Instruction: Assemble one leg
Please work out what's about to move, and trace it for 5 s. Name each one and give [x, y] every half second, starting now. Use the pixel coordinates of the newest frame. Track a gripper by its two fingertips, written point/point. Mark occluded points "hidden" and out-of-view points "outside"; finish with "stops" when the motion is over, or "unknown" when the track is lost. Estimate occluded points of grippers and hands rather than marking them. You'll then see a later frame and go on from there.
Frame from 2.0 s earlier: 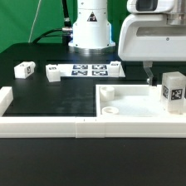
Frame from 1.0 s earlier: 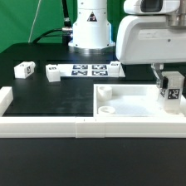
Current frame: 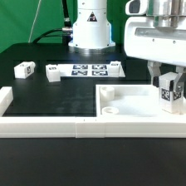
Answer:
white square tabletop: [139, 103] [139, 103] [139, 103] [139, 103] [139, 103] [138, 103] [133, 101] [135, 102] [138, 102] stops
gripper: [161, 87]/[173, 90] [165, 85]/[171, 90] [162, 83]/[177, 92] [158, 83]/outside [155, 84]/outside [153, 86]/outside [162, 87]/[179, 87] [161, 87]/[178, 89] [165, 86]/[180, 90] [170, 85]/[176, 90] [167, 83]/[179, 93]

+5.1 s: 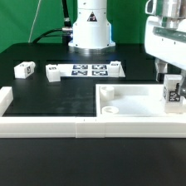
gripper: [165, 83]/[180, 93] [159, 85]/outside [155, 85]/outside [156, 86]/outside [164, 86]/[181, 89] [166, 85]/[180, 90] [166, 85]/[172, 90] [168, 85]/[169, 89] [166, 84]/[178, 93] [164, 85]/outside [157, 87]/outside

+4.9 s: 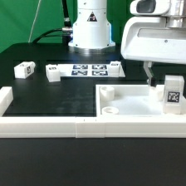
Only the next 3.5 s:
gripper: [158, 86]/outside [154, 88]/outside [163, 88]/[180, 90] [165, 88]/[181, 91] [167, 87]/[176, 91] [170, 88]/[172, 91] [171, 88]/[171, 91] [171, 85]/[172, 94]

